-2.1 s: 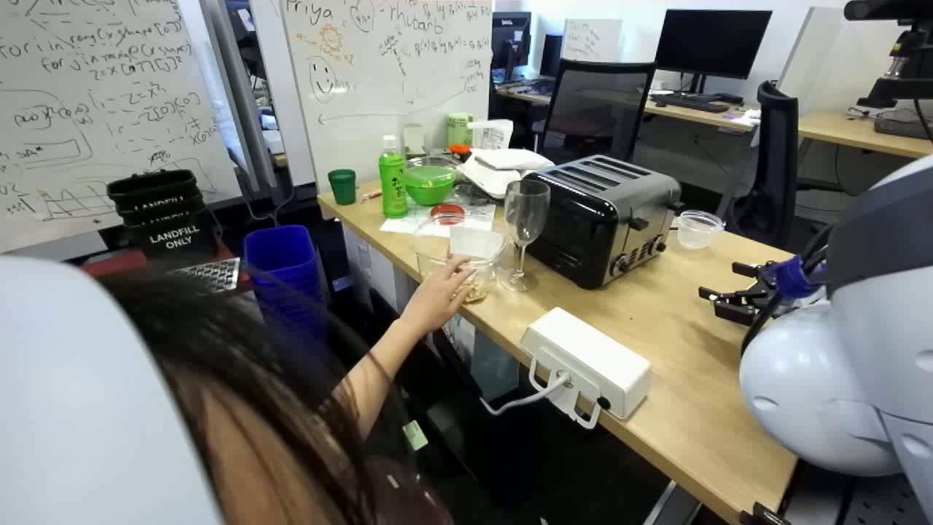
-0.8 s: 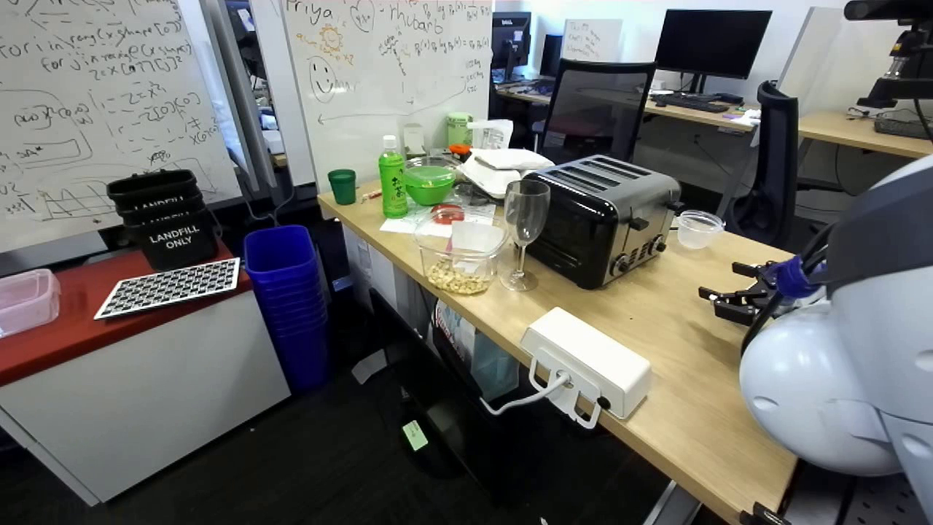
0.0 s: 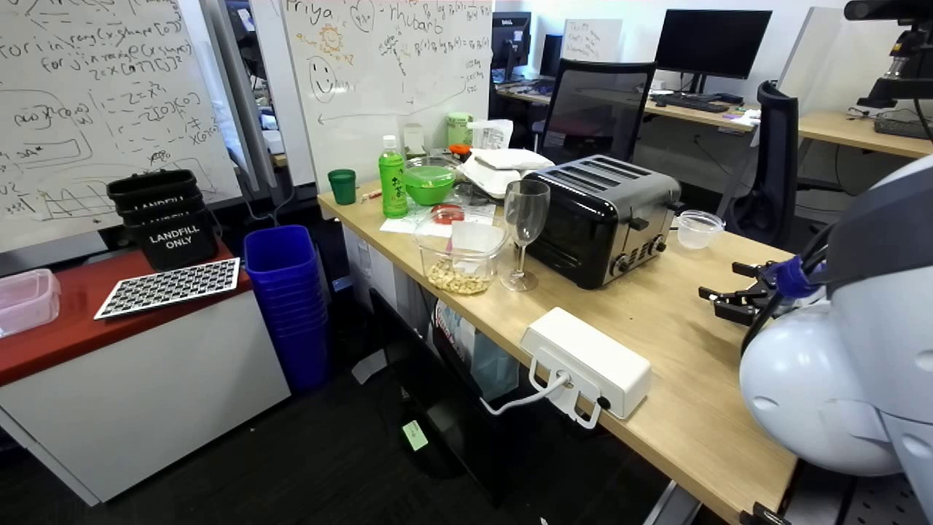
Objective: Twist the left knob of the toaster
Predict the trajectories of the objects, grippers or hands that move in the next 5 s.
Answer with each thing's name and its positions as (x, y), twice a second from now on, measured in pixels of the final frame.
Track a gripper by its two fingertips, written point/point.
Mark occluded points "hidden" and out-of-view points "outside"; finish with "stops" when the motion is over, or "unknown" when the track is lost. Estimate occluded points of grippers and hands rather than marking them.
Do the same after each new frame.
gripper: (704, 293)/(735, 269) (704, 293)/(735, 269) (704, 293)/(735, 269) (704, 293)/(735, 269) (704, 293)/(735, 269) (704, 293)/(735, 269) (701, 293)/(731, 269) (684, 296)/(712, 275) stops

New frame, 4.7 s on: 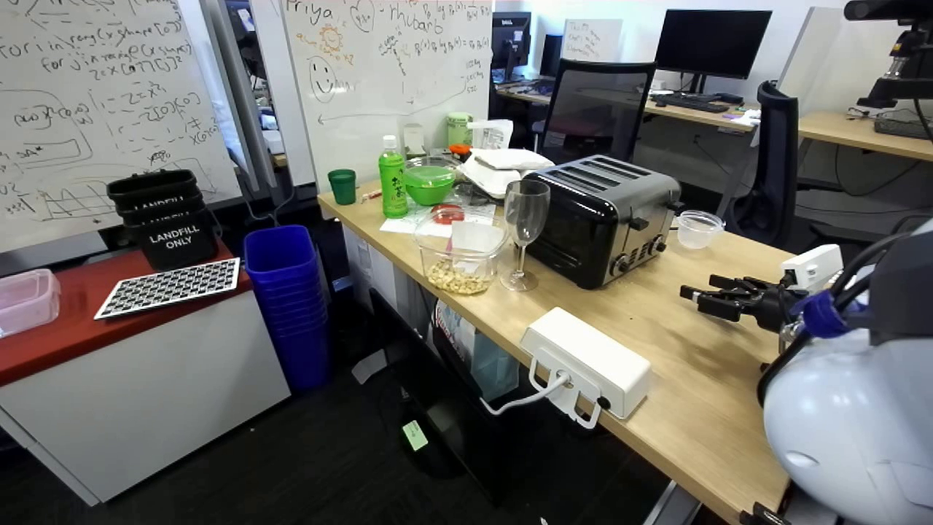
gripper: (685, 292)/(712, 281) (685, 292)/(712, 281) (688, 284)/(716, 273) (674, 289)/(700, 279) (665, 259)/(686, 253) (669, 240)/(690, 237) (668, 245)/(691, 239) (659, 257)/(685, 245) stops

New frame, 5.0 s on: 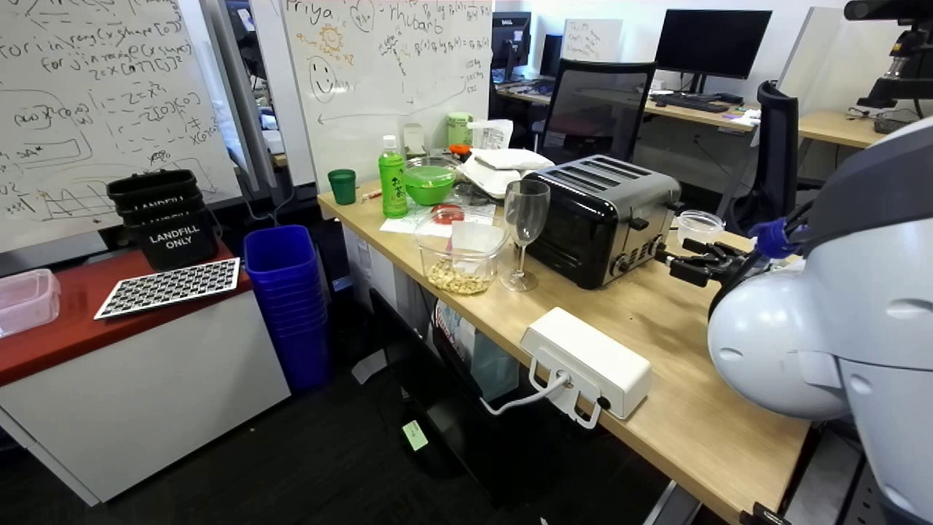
gripper: (659, 256)/(686, 244) (649, 255)/(677, 243) (666, 257)/(696, 243) (668, 256)/(699, 240) (673, 241)/(704, 225) (651, 248)/(679, 229) (658, 254)/(685, 233) (655, 266)/(681, 243) (652, 265)/(676, 242) (635, 262)/(657, 243) (621, 269)/(648, 254)

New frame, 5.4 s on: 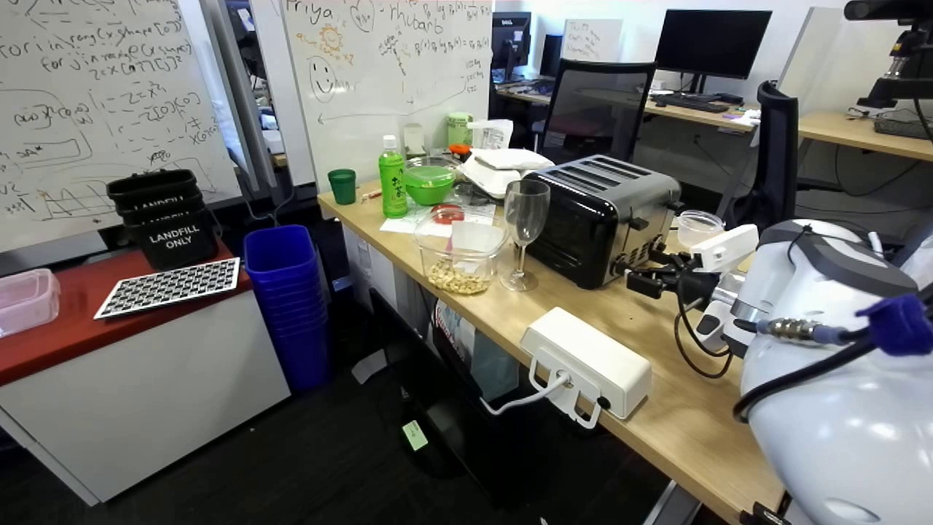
gripper: (621, 269)/(652, 256) (603, 272)/(634, 258) (607, 269)/(628, 259) (621, 273)/(637, 265) (620, 271)/(637, 264) (619, 270)/(628, 266) stops

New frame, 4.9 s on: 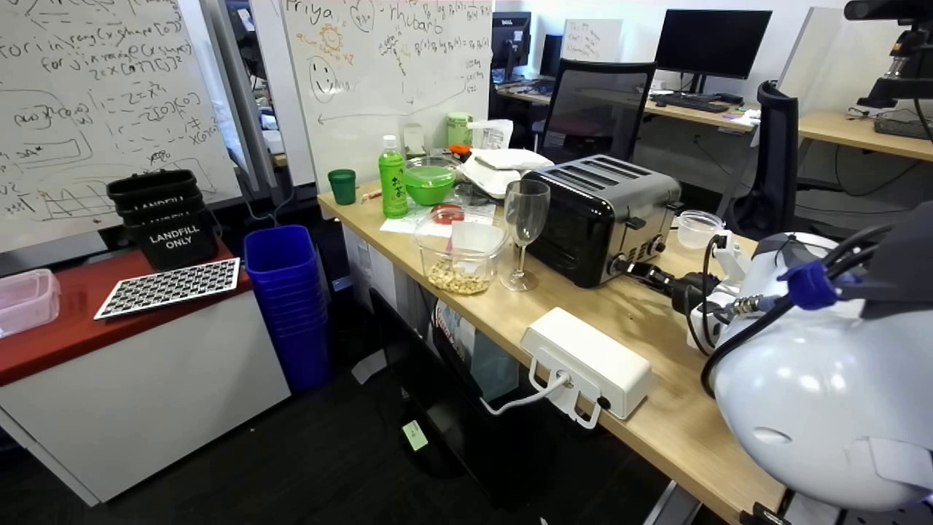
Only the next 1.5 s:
gripper: (622, 267)/(627, 270) (625, 267)/(630, 272) (643, 248)/(655, 263) (666, 262)/(690, 273)

